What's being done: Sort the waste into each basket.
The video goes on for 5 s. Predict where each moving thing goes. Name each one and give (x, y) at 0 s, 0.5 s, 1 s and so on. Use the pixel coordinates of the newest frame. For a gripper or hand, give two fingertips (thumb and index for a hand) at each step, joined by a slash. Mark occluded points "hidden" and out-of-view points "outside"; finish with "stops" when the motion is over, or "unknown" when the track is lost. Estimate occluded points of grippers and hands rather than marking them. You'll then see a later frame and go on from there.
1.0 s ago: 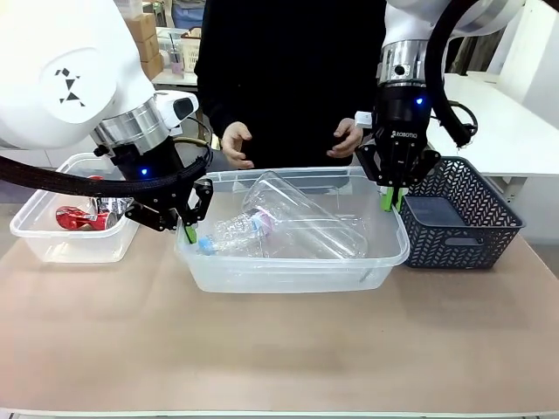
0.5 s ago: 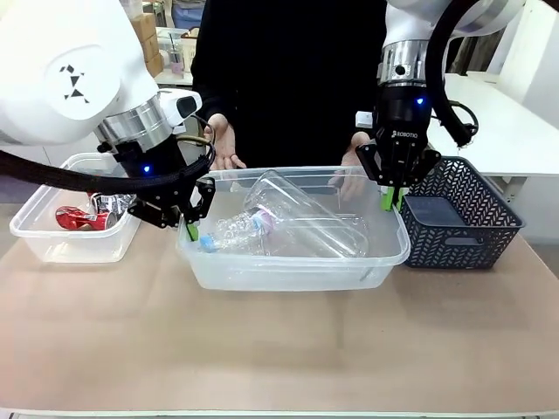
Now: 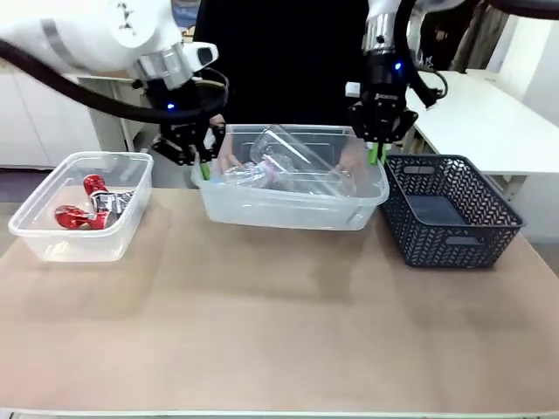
clear plastic bin with bottles: (290, 177) (297, 179) (298, 176) (297, 177) (293, 179) (292, 182) (292, 184) (291, 185) (291, 186) (285, 180) (275, 166)
large clear plastic bottle: (301, 167) (309, 171) (310, 168) (309, 168) (306, 171) (304, 174) (304, 176) (303, 177) (303, 178) (300, 173) (290, 161)
small crushed bottle with blue cap: (245, 177) (254, 182) (251, 178) (250, 179) (247, 182) (245, 185) (245, 187) (245, 188) (246, 188) (243, 181) (239, 164)
hand on the left: (212, 133)/(223, 170) (223, 135)/(232, 177) (222, 133)/(231, 175) (221, 133)/(231, 176) (222, 136)/(231, 177) (224, 140)/(231, 179) (226, 142)/(230, 181) (226, 144)/(230, 182) (225, 144)/(231, 183) (222, 139)/(228, 175) (220, 123)/(223, 155)
hand on the right: (362, 135)/(349, 175) (364, 137)/(352, 176) (365, 134)/(353, 175) (363, 134)/(352, 175) (359, 134)/(350, 178) (356, 135)/(347, 181) (354, 137)/(346, 184) (353, 138)/(345, 185) (354, 139)/(345, 185) (351, 136)/(342, 179) (344, 130)/(333, 174)
robot's left gripper: (208, 181)/(206, 181) (217, 187)/(215, 187) (217, 183)/(215, 184) (219, 182)/(212, 184) (236, 174)/(194, 182) (223, 169)/(183, 177) (219, 162)/(175, 173) (219, 163)/(176, 174) (222, 159)/(178, 170) (123, 156)/(75, 162) (112, 172)/(63, 178)
robot's right gripper: (378, 169)/(374, 168) (378, 162)/(374, 162) (379, 159)/(375, 158) (381, 159)/(372, 158) (383, 155)/(361, 153) (391, 145)/(352, 136) (386, 142)/(346, 126) (386, 134)/(347, 119) (386, 133)/(347, 118) (473, 137)/(425, 119) (493, 172)/(443, 157)

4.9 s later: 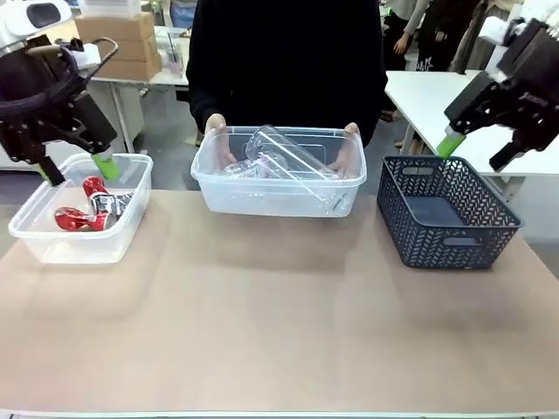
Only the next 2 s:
clear plastic bin with bottles: (279, 172) (263, 141) (195, 198) (187, 210) (186, 211)
large clear plastic bottle: (296, 166) (264, 140) (190, 197) (181, 212) (180, 214)
small crushed bottle with blue cap: (239, 171) (240, 134) (197, 177) (191, 186) (190, 188)
hand on the left: (219, 130)/(225, 164) (224, 96)/(215, 118) (206, 148)/(195, 152) (201, 157)/(190, 159) outside
hand on the right: (348, 130)/(338, 173) (331, 128)/(312, 177) (265, 166)/(259, 193) (313, 167)/(310, 177) (355, 191)/(361, 199)
robot's left gripper: (112, 177)/(64, 183) (86, 187)/(45, 204) outside outside outside
robot's right gripper: (493, 172)/(444, 156) (490, 200)/(456, 170) outside outside outside

